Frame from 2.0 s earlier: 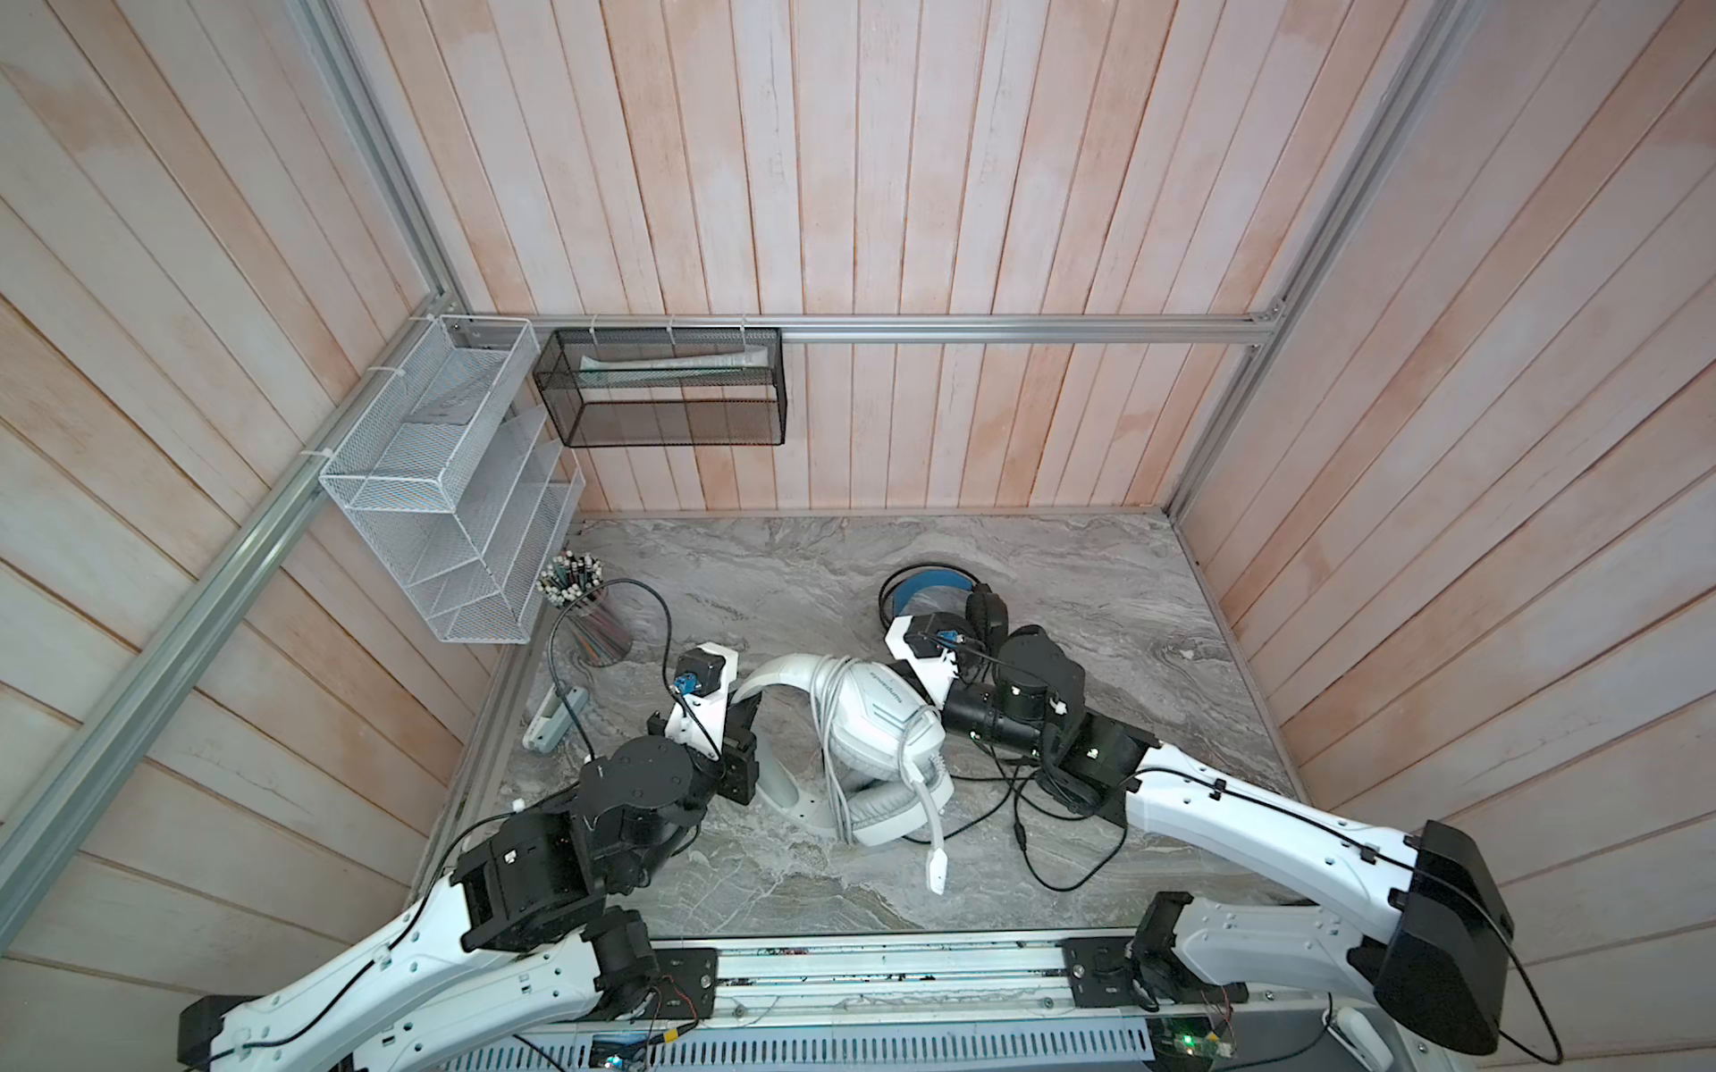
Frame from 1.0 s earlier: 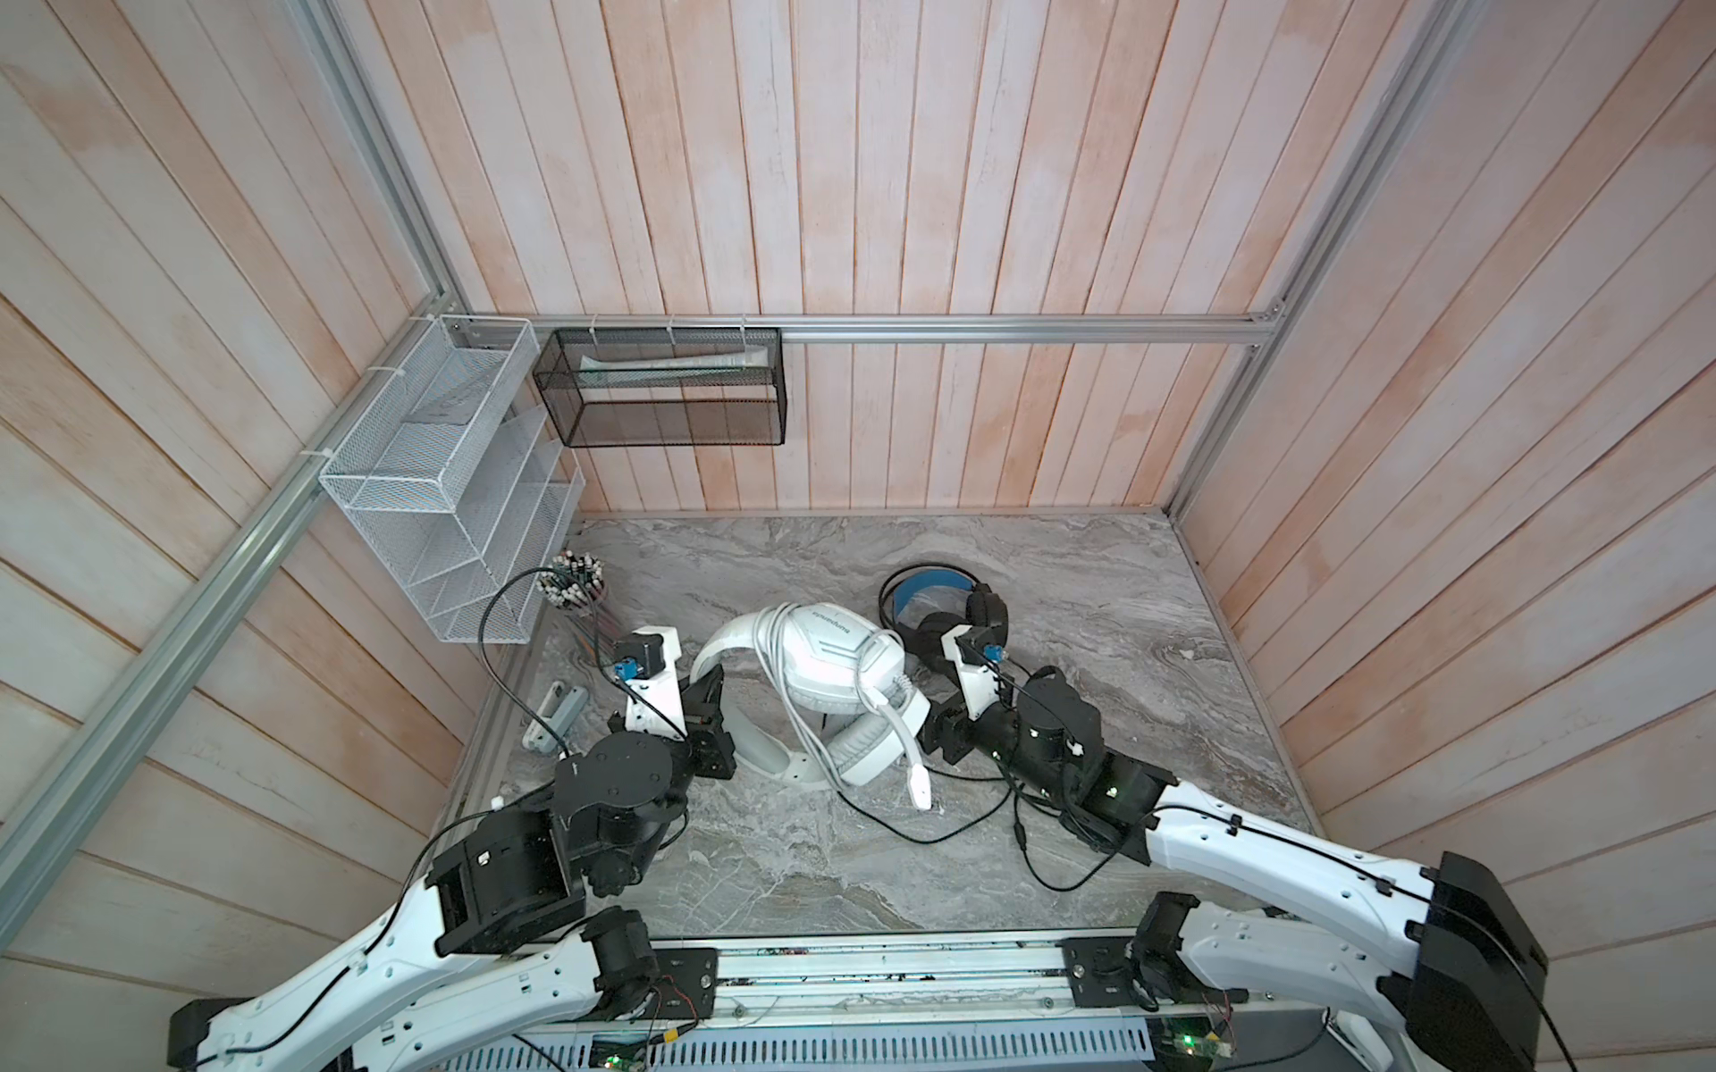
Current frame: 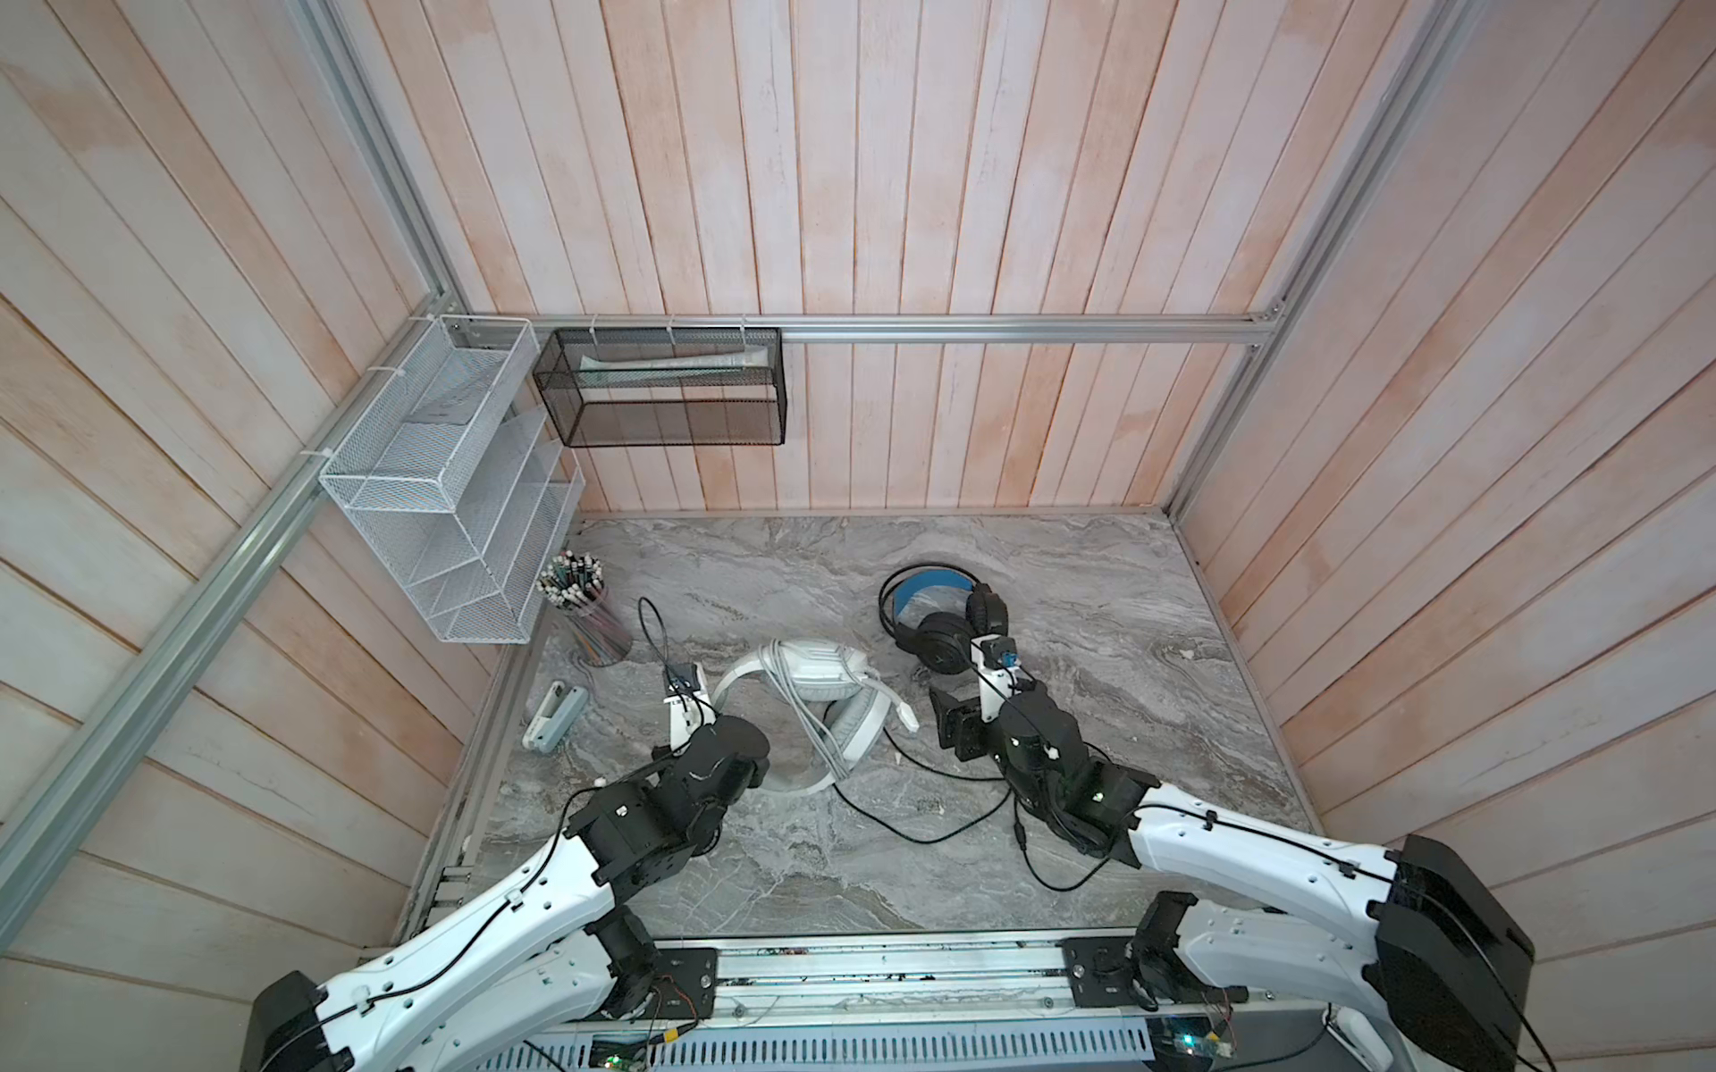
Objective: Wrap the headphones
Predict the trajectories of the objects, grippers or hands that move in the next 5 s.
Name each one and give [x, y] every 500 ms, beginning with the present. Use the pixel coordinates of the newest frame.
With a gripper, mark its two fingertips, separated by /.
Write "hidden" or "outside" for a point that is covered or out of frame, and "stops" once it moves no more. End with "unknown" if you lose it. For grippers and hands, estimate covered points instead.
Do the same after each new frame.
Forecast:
white headphones: [807, 710] [811, 714] [818, 716] [818, 716] [807, 705] [810, 670] [807, 667] [792, 680] stops
left gripper: [719, 713]/[737, 721] [726, 713]/[745, 721] [737, 713]/[756, 721] [740, 710]/[759, 721] [737, 697]/[756, 708] [743, 665]/[759, 675] [740, 659]/[756, 670] [727, 669]/[746, 680] [719, 668]/[742, 683] [717, 636]/[742, 664] [717, 603]/[742, 647]
right gripper: [930, 689]/[944, 742] [925, 691]/[938, 744] [917, 694]/[930, 748] [912, 697]/[928, 750] [904, 699]/[920, 753] [893, 697]/[909, 750] [888, 699]/[904, 753] [883, 705]/[901, 756] [880, 705]/[901, 756] [889, 690]/[908, 743] [916, 663]/[929, 718]

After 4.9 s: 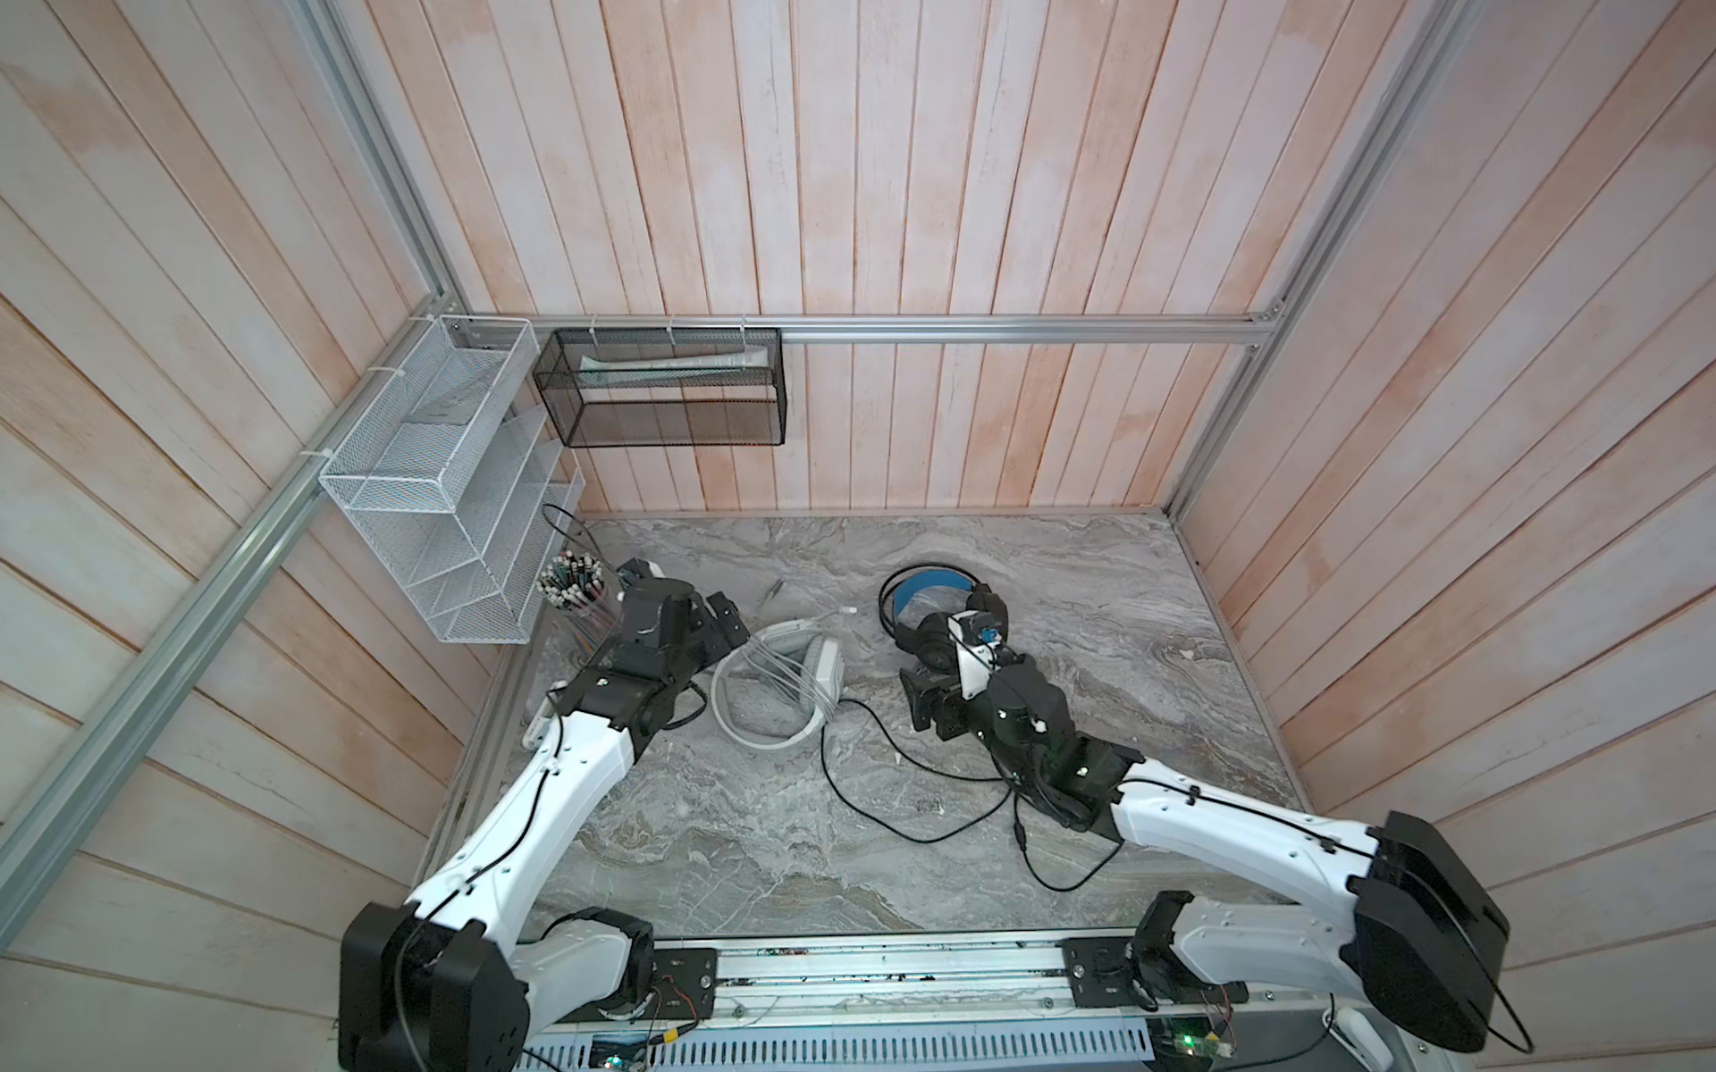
black and blue headphones: [944, 616] [944, 616] [944, 616] [944, 616] [944, 616] [944, 618] [949, 626] [959, 636] [972, 686] [979, 719] [979, 721]
left gripper: [719, 595]/[745, 638] [709, 637]/[730, 685] [705, 662]/[724, 713] [703, 662]/[722, 713] [703, 662]/[721, 713] [704, 664]/[723, 714] [705, 665]/[724, 716] [705, 665]/[724, 716] [705, 661]/[724, 712] [736, 669]/[755, 720] [807, 681]/[822, 736]
right gripper: [901, 670]/[917, 726] [976, 636]/[979, 683] [1016, 590]/[1011, 627] [951, 536]/[940, 575] [899, 534]/[897, 576] [877, 564]/[888, 602] [886, 593]/[898, 623] [906, 621]/[915, 643] [921, 679]/[927, 699] [930, 713]/[940, 751] [964, 709]/[967, 761]

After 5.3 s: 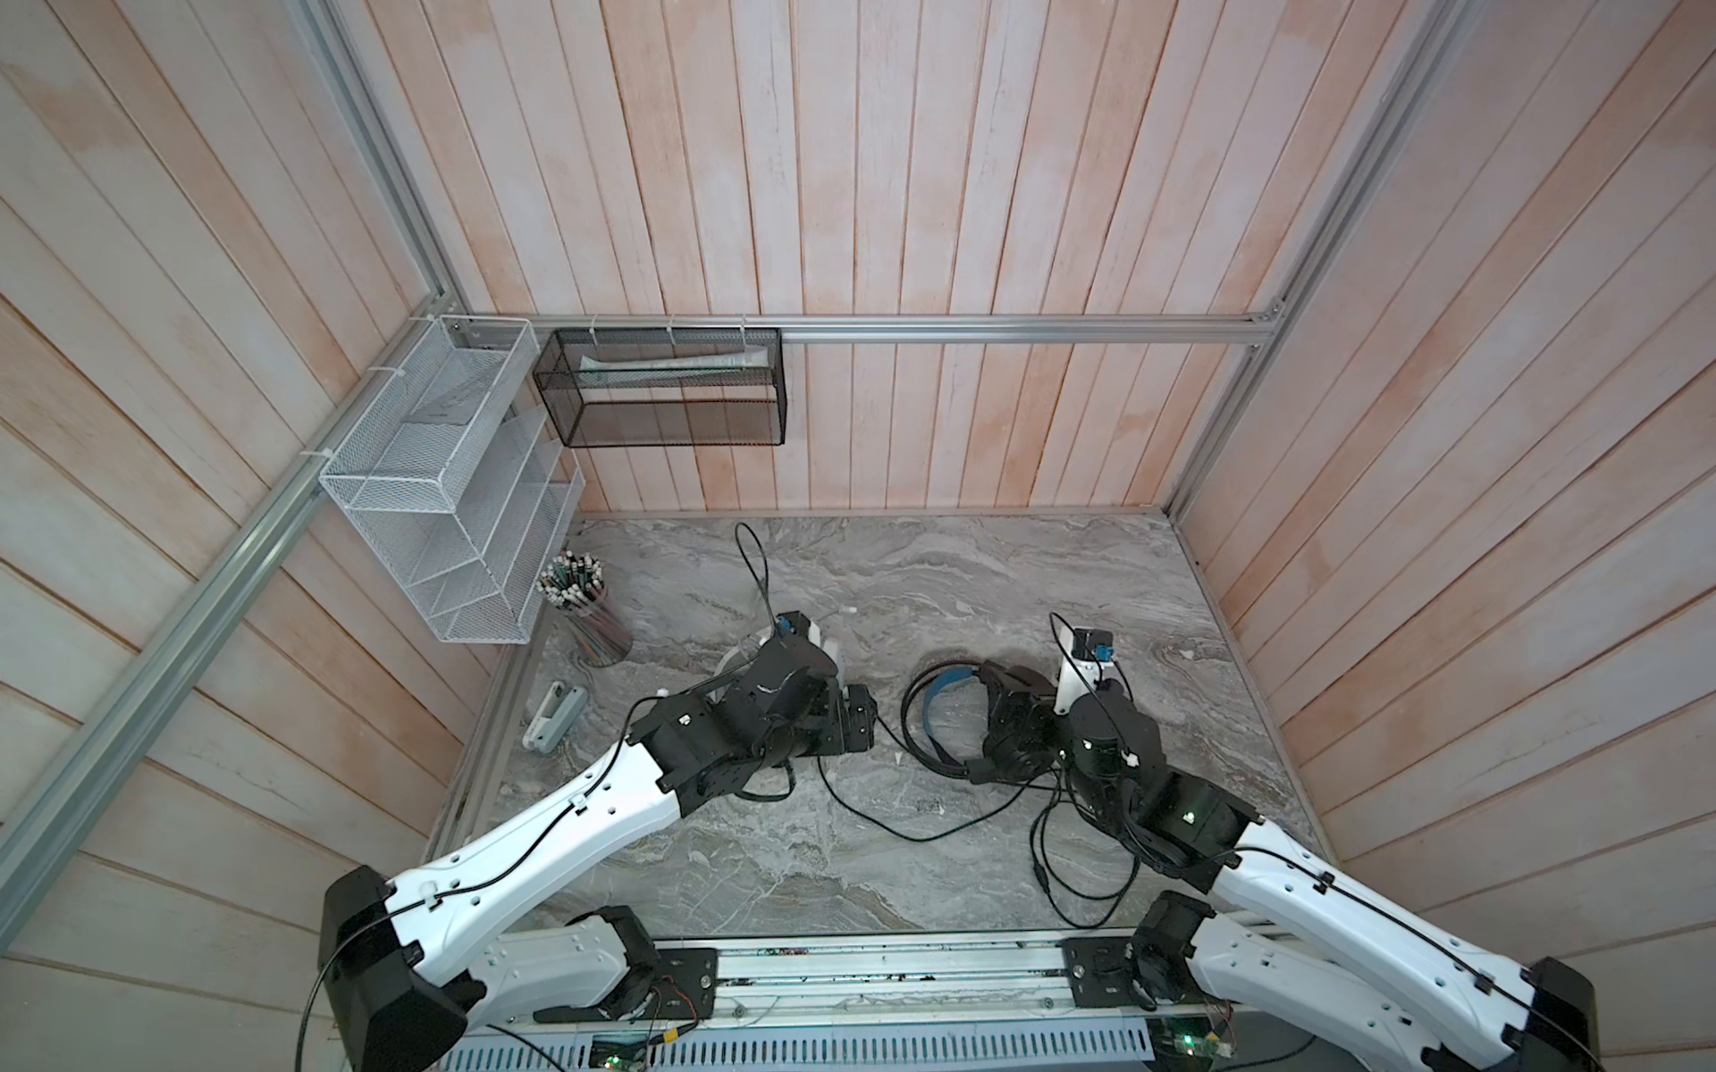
black and blue headphones: [979, 721] [979, 721] [979, 721] [979, 721] [979, 721] [979, 721] [979, 721] [984, 711] [993, 683] [980, 607] [905, 540]
left gripper: [858, 686]/[869, 745] [910, 682]/[913, 738] [951, 678]/[947, 731] [949, 678]/[938, 730] [947, 678]/[929, 729] [942, 684]/[928, 727] [937, 695]/[928, 718] [935, 687]/[928, 703] [933, 657]/[928, 673] [905, 594]/[902, 611] [807, 554]/[814, 572]
right gripper: [995, 702]/[987, 758] [1016, 714]/[1006, 763] [1032, 724]/[1021, 767] [1031, 729]/[1020, 769] [1030, 733]/[1019, 771] [1032, 734]/[1021, 772] [1032, 734]/[1022, 772] [1040, 730]/[1024, 767] [1064, 716]/[1033, 754] [1113, 671]/[1057, 690] [1118, 629]/[1059, 653]

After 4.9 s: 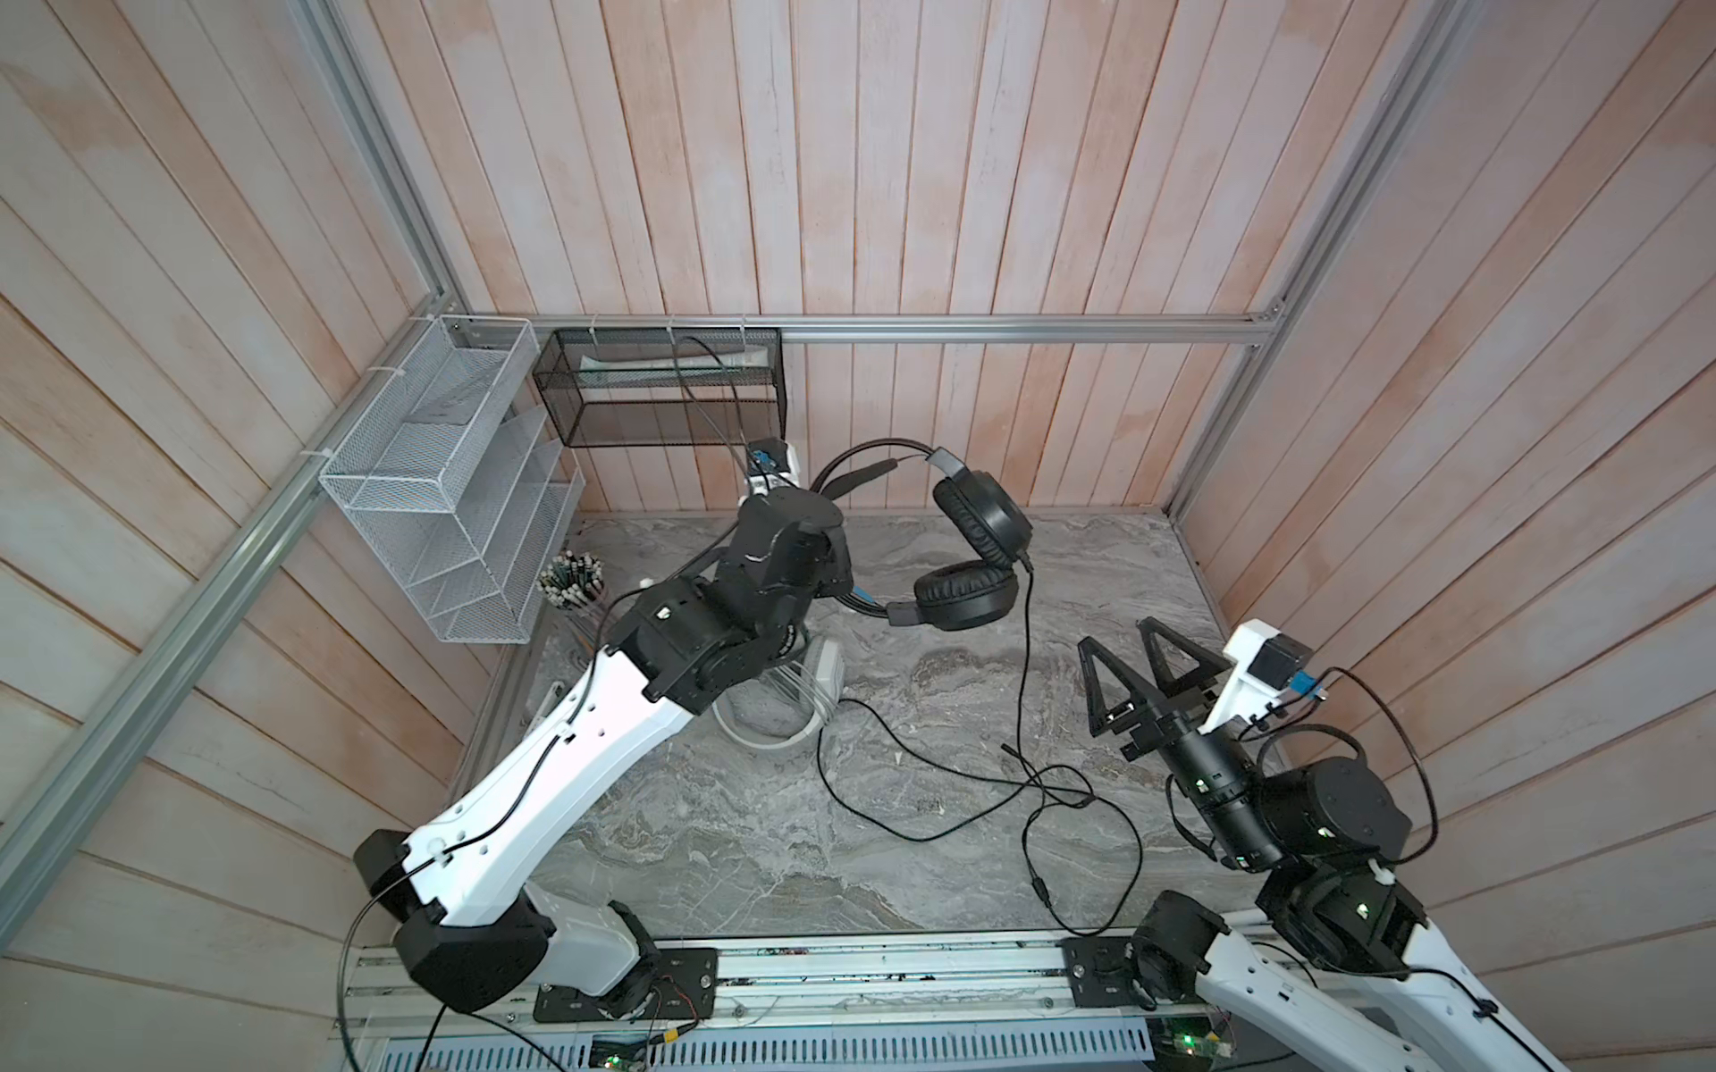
black and blue headphones: [920, 539] [845, 547] [743, 480] [745, 459] [804, 502] [791, 519] [781, 538] [775, 565] [767, 611] [818, 678] [855, 718]
left gripper: [826, 549]/[831, 568] [732, 571]/[743, 590] [593, 528]/[609, 547] [588, 501]/[607, 522] [663, 524]/[679, 542] [654, 540]/[670, 559] [646, 557]/[662, 576] [652, 577]/[667, 596] [676, 600]/[684, 619] [729, 665]/[735, 683] [780, 686]/[778, 705]
right gripper: [1145, 622]/[1083, 641] [1011, 659]/[963, 705] [984, 691]/[944, 716] [974, 687]/[935, 721] [976, 675]/[940, 721] [992, 664]/[952, 710] [969, 676]/[940, 703] [961, 685]/[955, 693] [995, 659]/[987, 667] [976, 611]/[971, 619] [928, 592]/[922, 600]

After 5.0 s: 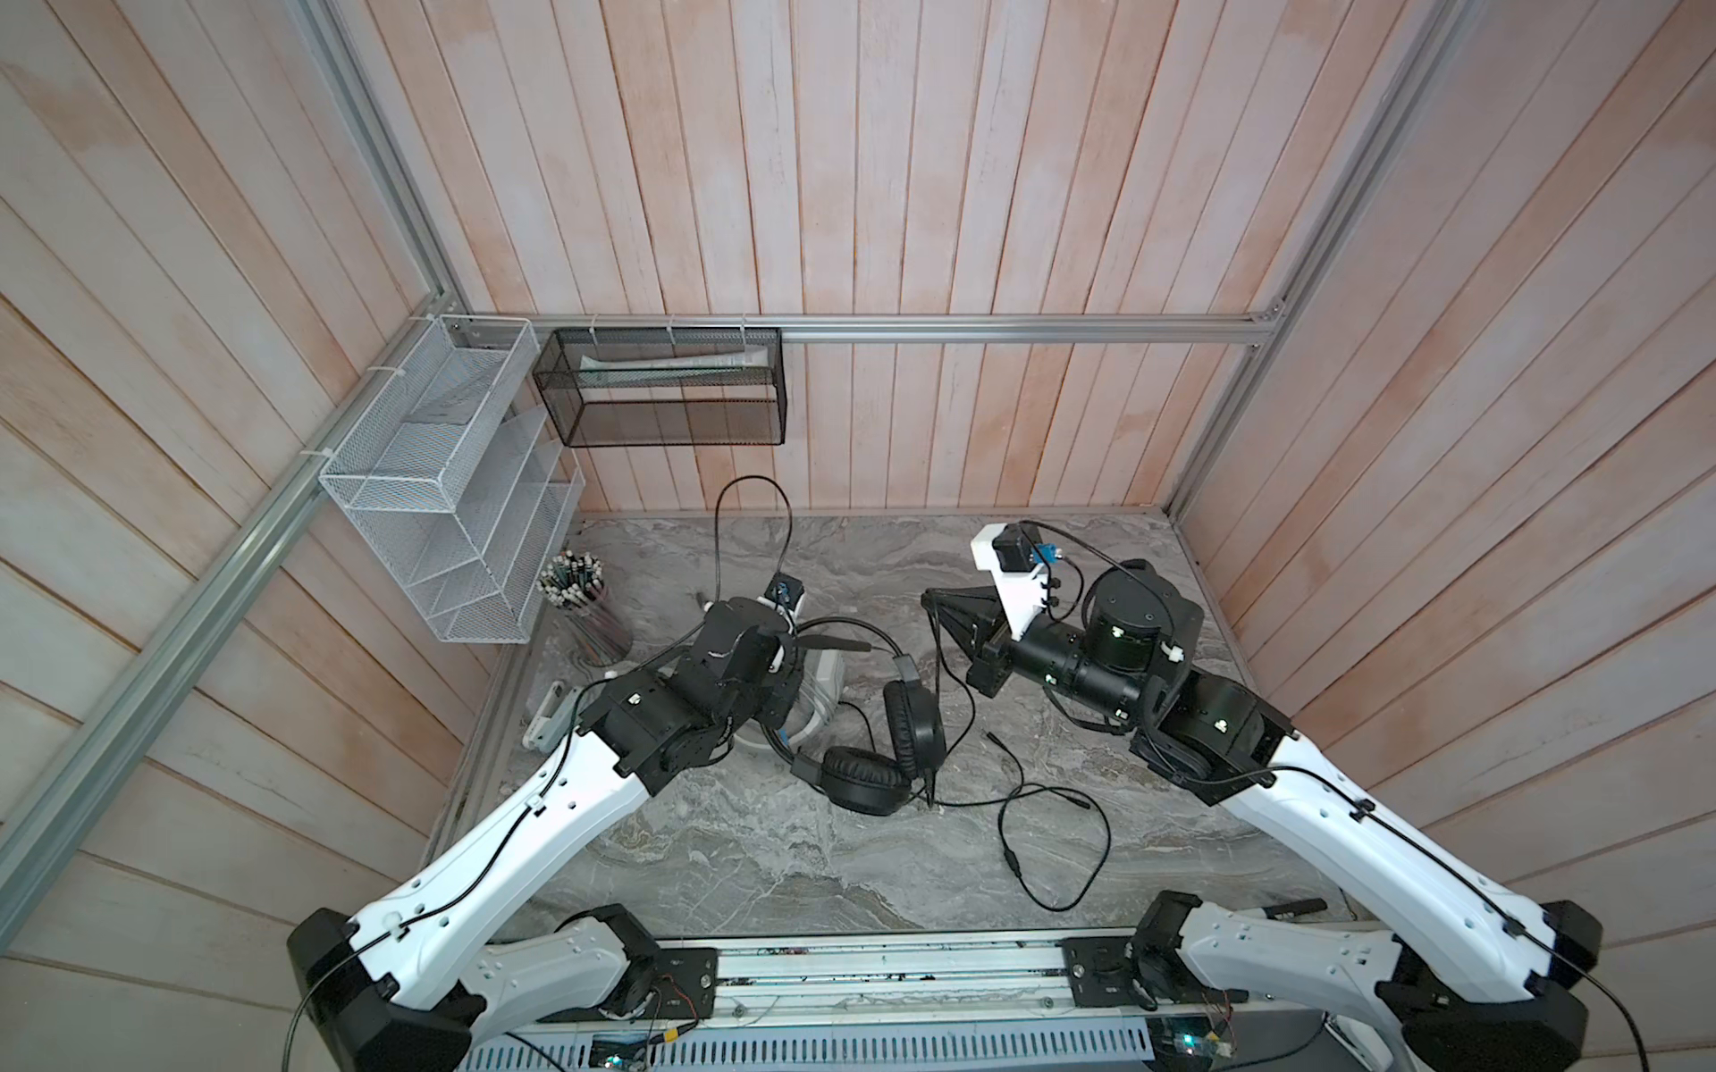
black and blue headphones: [855, 718] [874, 732] [874, 728] [880, 729] [889, 735] [887, 727] [863, 704] [850, 667] [845, 619] [850, 582] [846, 541]
left gripper: [780, 686]/[778, 705] [799, 697]/[796, 716] [791, 697]/[789, 716] [789, 698]/[787, 717] [790, 701]/[790, 720] [783, 696]/[783, 715] [759, 679]/[761, 698] [737, 651]/[743, 670] [721, 619]/[729, 638] [721, 587]/[729, 606] [714, 551]/[724, 569]
right gripper: [928, 592]/[922, 600] [912, 574]/[906, 582] [925, 572]/[920, 580] [929, 578]/[923, 586] [926, 590]/[921, 598] [929, 617]/[924, 625] [943, 646]/[938, 656] [965, 681]/[960, 694] [944, 689]/[922, 716] [925, 697]/[898, 713] [904, 691]/[889, 701]

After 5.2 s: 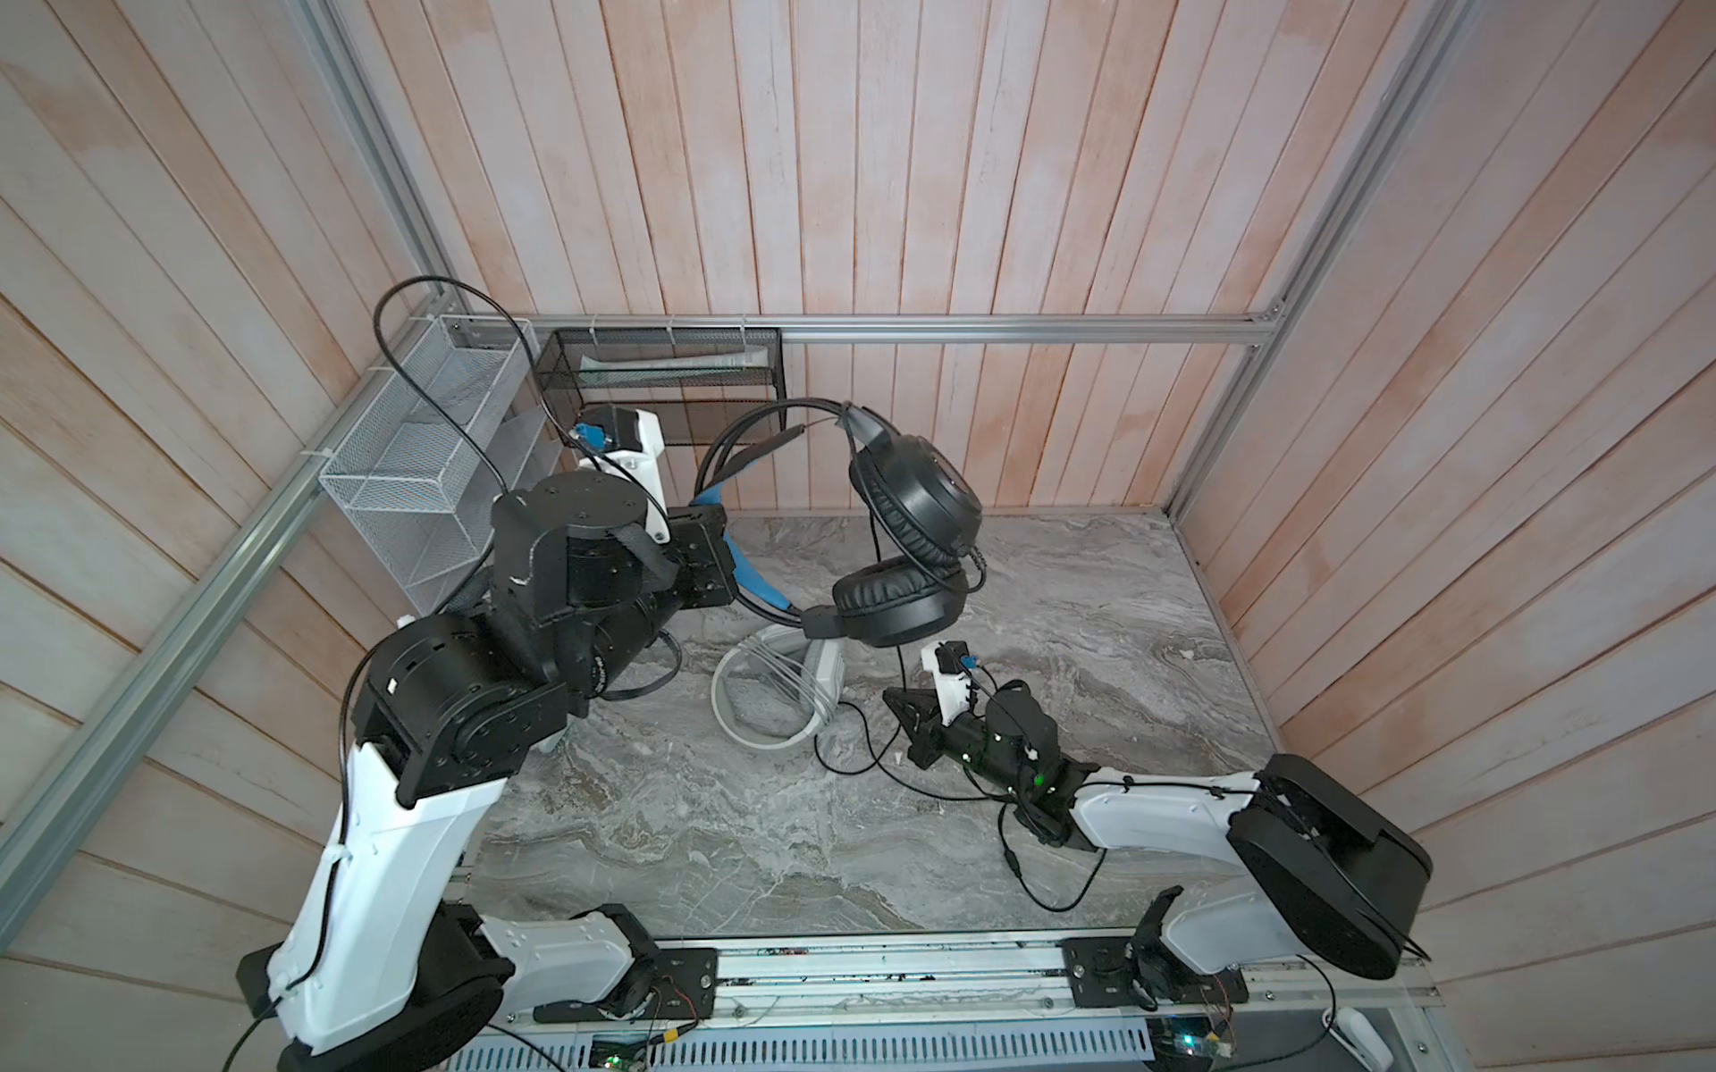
black and blue headphones: [845, 525] [837, 464] [799, 492] [800, 534] [811, 618] [826, 681] [812, 681] [798, 674] [817, 691] [843, 712] [847, 708]
left gripper: [711, 536]/[721, 555] [724, 488]/[735, 507] [712, 514]/[720, 530] [721, 552]/[728, 568] [741, 624]/[746, 641] [762, 685]/[767, 701] [746, 686]/[752, 702] [723, 680]/[731, 696] [734, 696]/[742, 712] [755, 714]/[762, 731] [756, 713]/[764, 729]
right gripper: [896, 689]/[885, 697] [820, 740]/[812, 748] [793, 798]/[785, 806] [791, 796]/[784, 805] [805, 759]/[800, 770] [840, 717]/[835, 727] [868, 714]/[863, 725] [885, 720]/[880, 731] [899, 698]/[894, 709] [915, 658]/[910, 669] [925, 632]/[920, 643]

